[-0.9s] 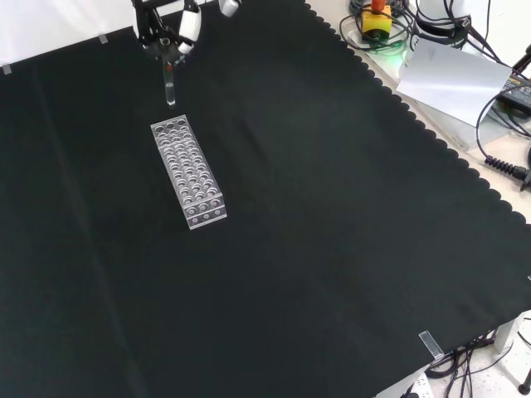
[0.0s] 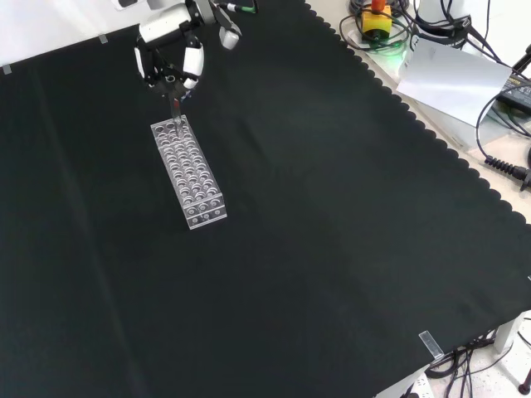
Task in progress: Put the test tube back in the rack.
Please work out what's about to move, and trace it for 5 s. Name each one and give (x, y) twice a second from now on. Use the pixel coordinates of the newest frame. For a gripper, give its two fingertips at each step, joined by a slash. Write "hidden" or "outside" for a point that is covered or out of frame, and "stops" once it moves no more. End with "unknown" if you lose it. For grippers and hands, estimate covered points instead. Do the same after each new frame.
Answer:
clear test tube: (175, 109) (177, 120) (177, 126) (175, 128) (176, 133) (180, 142) (182, 150) (185, 155) (181, 158) stops
black and white robot gripper: (164, 89)/(177, 90) (165, 101)/(178, 103) (165, 107)/(177, 109) (163, 109)/(176, 111) (163, 115)/(176, 116) (166, 125)/(181, 126) (169, 133)/(185, 135) (173, 140)/(189, 141) (167, 142)/(185, 140) (158, 137)/(188, 133) (155, 111)/(186, 108)

